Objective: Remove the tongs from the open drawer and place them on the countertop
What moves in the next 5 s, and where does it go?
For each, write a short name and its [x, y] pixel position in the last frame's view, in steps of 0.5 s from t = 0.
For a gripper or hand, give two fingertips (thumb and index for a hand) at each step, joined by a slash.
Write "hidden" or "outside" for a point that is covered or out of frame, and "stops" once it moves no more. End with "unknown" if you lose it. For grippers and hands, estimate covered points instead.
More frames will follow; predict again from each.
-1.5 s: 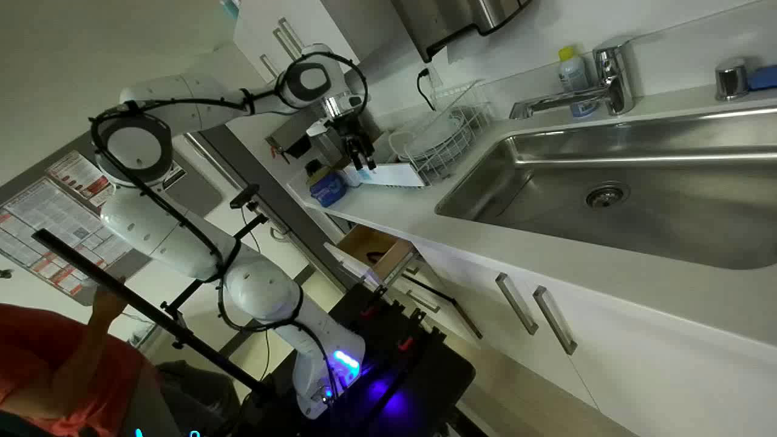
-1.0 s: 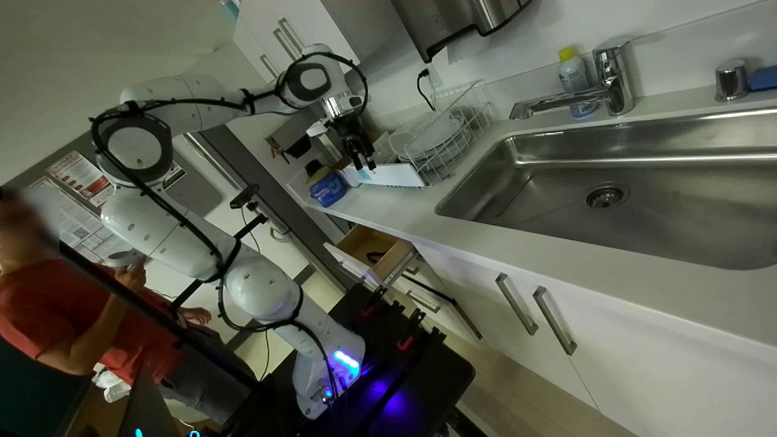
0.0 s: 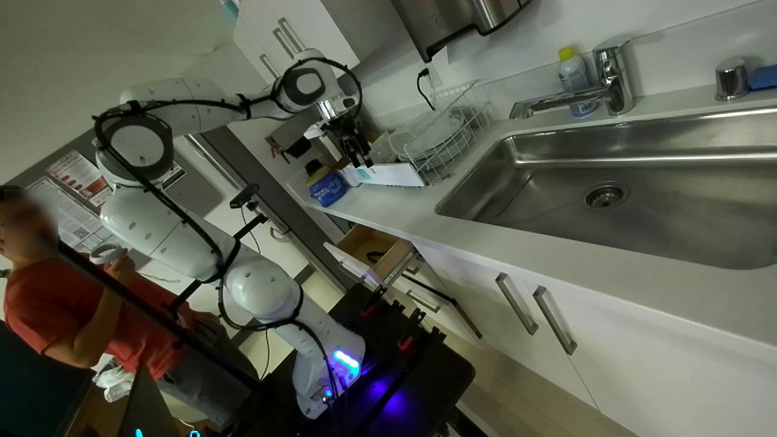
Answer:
white handheld controller: [110, 259] [89, 268] [67, 278] [71, 291] [76, 304] [81, 312] [87, 310] [92, 307] [98, 308] [102, 314] [107, 319]
hand on the left: [109, 263]/[126, 257] [87, 273]/[104, 268] [64, 282]/[83, 278] [68, 296]/[86, 294] [71, 310]/[90, 310] [75, 318]/[94, 319] [81, 315]/[100, 317] [87, 312]/[106, 314] [93, 313]/[111, 314] [98, 320]/[116, 320] [103, 327]/[120, 327]
gripper: [371, 166]/[359, 167] [358, 173]/[347, 171] [358, 176]/[346, 175] [357, 197]/[347, 193] [361, 226]/[351, 219] [361, 230]/[350, 222] [352, 237]/[342, 232] [352, 240]/[341, 237] [356, 241]/[346, 237] [368, 247]/[357, 242] [369, 257]/[358, 251]

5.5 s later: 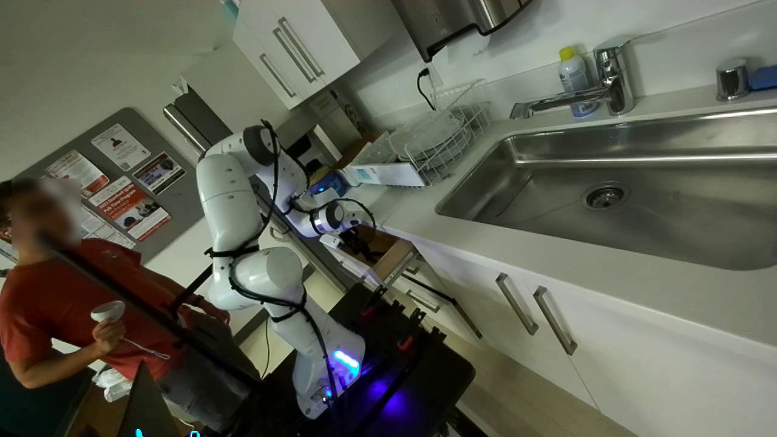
white handheld controller: [107, 317] [113, 317] [114, 317] [107, 313] [87, 306] [93, 307] [103, 310] [113, 313] [117, 313] stops
hand on the left: [103, 324]/[120, 323] [109, 324]/[126, 323] [110, 323]/[128, 322] [104, 321]/[121, 319] [84, 312]/[102, 311] [90, 313]/[108, 311] [101, 316]/[118, 313] [111, 318]/[128, 314] [115, 318]/[132, 314] [122, 320]/[138, 316] [123, 320]/[138, 316]
gripper: [369, 257]/[358, 253] [370, 256]/[359, 252] [372, 254]/[363, 251] [369, 252]/[367, 252] [370, 251]/[369, 251] [362, 243]/[361, 243] [360, 243]/[354, 244] [373, 246]/[360, 249] [374, 249]/[360, 252] stops

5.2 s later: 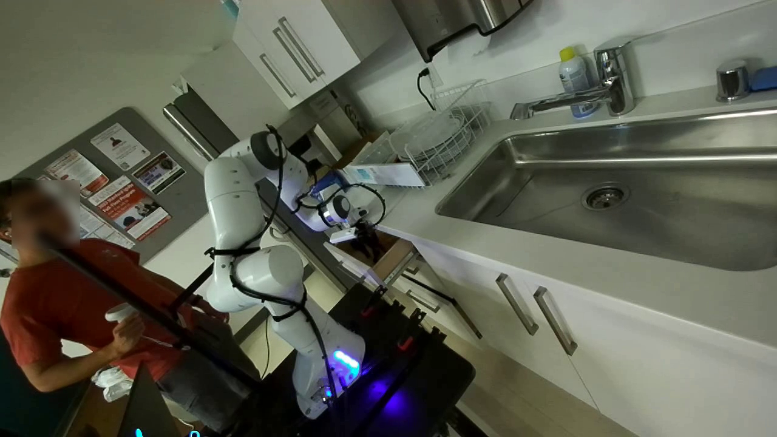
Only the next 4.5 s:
black tongs: [378, 254] [375, 255] [364, 248] [352, 241] [339, 228] [335, 211] [348, 199] [361, 188] [369, 193] [377, 200]
white handheld controller: [121, 316] [113, 312] [89, 298] [63, 284] [50, 270] [66, 269] [113, 293] [161, 316] [155, 314] [146, 309]
hand on the left: [123, 320]/[138, 316] [115, 317]/[130, 312] [93, 301]/[110, 296] [71, 284]/[88, 280] [57, 272]/[75, 269] [68, 275]/[86, 273] [111, 298]/[128, 296] [155, 321]/[171, 319] [149, 318]/[165, 316] [140, 314]/[156, 311]
gripper: [378, 253]/[369, 255] [374, 254]/[372, 254] [371, 250]/[369, 251] [355, 242]/[353, 243] [341, 233]/[339, 234] [329, 213]/[326, 214] [337, 203]/[335, 205] [363, 189]/[362, 191] [374, 196]/[373, 198] [371, 194]/[367, 200]

